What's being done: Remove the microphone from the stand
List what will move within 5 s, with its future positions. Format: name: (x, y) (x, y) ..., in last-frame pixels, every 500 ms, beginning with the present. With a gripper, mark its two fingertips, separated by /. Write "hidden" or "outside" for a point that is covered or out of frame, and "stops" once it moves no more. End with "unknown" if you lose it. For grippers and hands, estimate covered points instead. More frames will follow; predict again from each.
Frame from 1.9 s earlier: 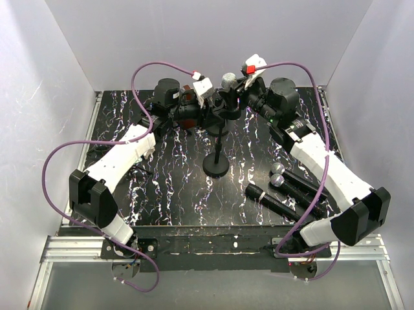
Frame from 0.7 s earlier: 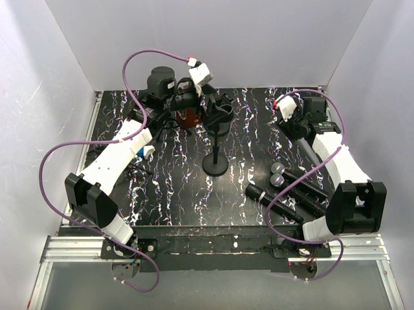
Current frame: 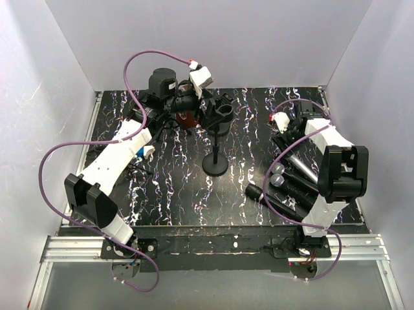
silver microphone: (300, 165) (312, 162) (319, 154) (318, 156) (314, 159) (315, 159) (316, 158) hidden hidden hidden (316, 158)
robot's left gripper: (212, 98)/(224, 117) (213, 100)/(224, 119) (213, 103)/(223, 121) (211, 104)/(222, 123) (211, 104)/(222, 123) (212, 104)/(222, 123) (216, 103)/(225, 122) (224, 109)/(228, 117) (217, 107)/(222, 112) (209, 111)/(214, 113) (203, 110)/(208, 111)
robot's right gripper: (283, 156)/(294, 147) (278, 145)/(291, 136) (317, 136)/(327, 131) (321, 143)/(330, 138) (322, 143)/(332, 138) (321, 141)/(333, 135) (275, 127)/(288, 121) (246, 148)/(254, 137) (222, 153)/(226, 140) (213, 153)/(215, 142) (208, 154)/(208, 152)

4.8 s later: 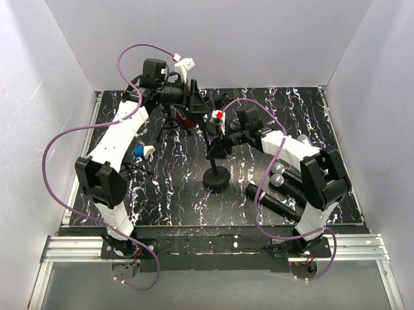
black round-base microphone stand: (209, 146) (211, 140) (212, 139) (213, 140) (213, 141) (210, 141) (209, 146) (210, 150) (210, 139) (211, 137) (205, 139)
robot's left gripper: (203, 110)/(209, 111) (194, 106)/(201, 106) (192, 112)/(199, 112) (198, 119)/(202, 123) (193, 117)/(199, 119) (185, 108)/(192, 105) (197, 114)/(202, 117) (199, 118)/(203, 122) (190, 105)/(197, 106) (188, 103)/(195, 100) (192, 105)/(199, 106)
robot's right gripper: (206, 157)/(207, 151) (213, 144)/(216, 141) (210, 153)/(216, 141) (212, 164)/(213, 152) (211, 159)/(212, 157) (213, 149)/(218, 145) (212, 152)/(216, 138) (207, 159)/(208, 149) (208, 144)/(211, 141) (211, 141)/(216, 139) (202, 151)/(212, 140)

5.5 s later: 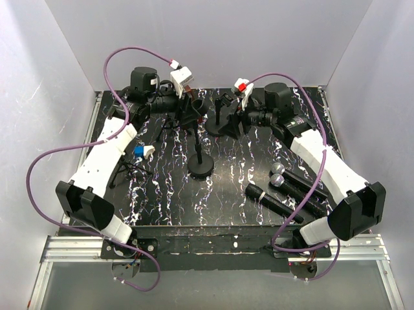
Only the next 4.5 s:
black round-base microphone stand: (199, 141) (197, 148) (197, 150) (198, 152) stops
robot's left gripper: (195, 111)/(200, 117) (196, 123)/(199, 131) (199, 126)/(201, 134) (199, 135)/(201, 142) (197, 136)/(201, 147) (190, 119)/(202, 136) (137, 91)/(163, 94) (112, 97)/(137, 93) (118, 95)/(142, 92) unknown
robot's right gripper: (218, 131)/(226, 118) (217, 131)/(224, 120) (217, 132)/(224, 121) (217, 134)/(224, 124) (217, 135)/(224, 124) (236, 103)/(254, 98) (259, 83)/(284, 83) (262, 82)/(288, 82) (263, 81)/(289, 81) unknown

